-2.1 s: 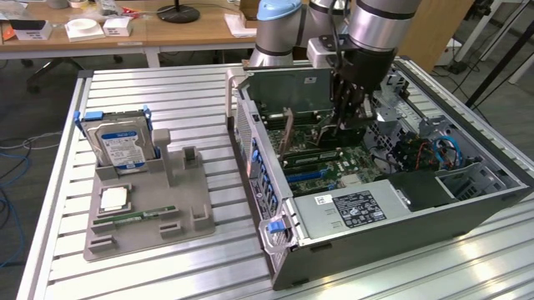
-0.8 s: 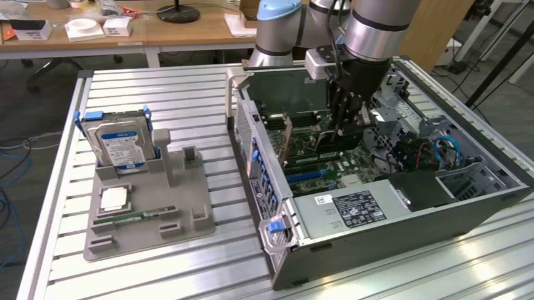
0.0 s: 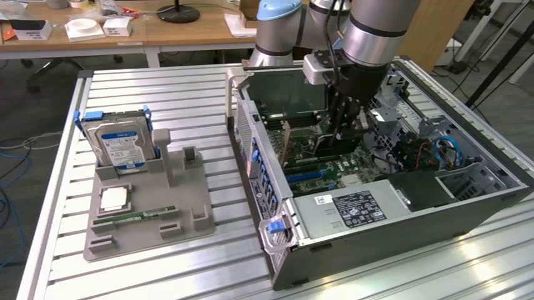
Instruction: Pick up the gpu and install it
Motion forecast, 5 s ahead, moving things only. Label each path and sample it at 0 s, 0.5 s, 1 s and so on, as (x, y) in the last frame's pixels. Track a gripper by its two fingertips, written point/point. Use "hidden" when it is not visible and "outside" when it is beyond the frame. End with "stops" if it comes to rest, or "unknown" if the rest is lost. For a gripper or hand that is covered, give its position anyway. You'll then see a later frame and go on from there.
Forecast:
graphics card with metal bracket: (320, 147) (318, 149) (316, 150) (313, 152) (312, 153) stops
gripper: (331, 138)/(334, 144) (329, 141)/(332, 147) (326, 142)/(330, 149) (323, 145)/(326, 151) (320, 146)/(323, 152) (318, 147)/(321, 154) (318, 148)/(321, 154) (319, 148)/(322, 154) (319, 149)/(322, 155) stops

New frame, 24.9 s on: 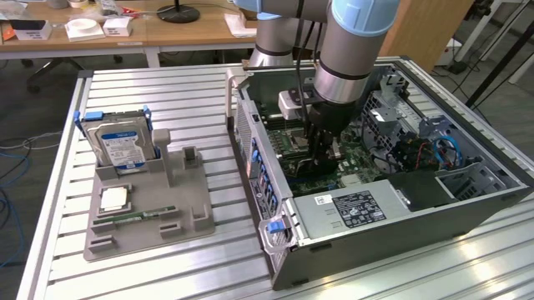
gripper: (310, 163)/(313, 169) (310, 163)/(313, 169) (310, 162)/(313, 169) (309, 158)/(315, 172) (309, 155)/(316, 171) (310, 151)/(318, 167) (311, 153)/(317, 165) (313, 156)/(316, 162) stops

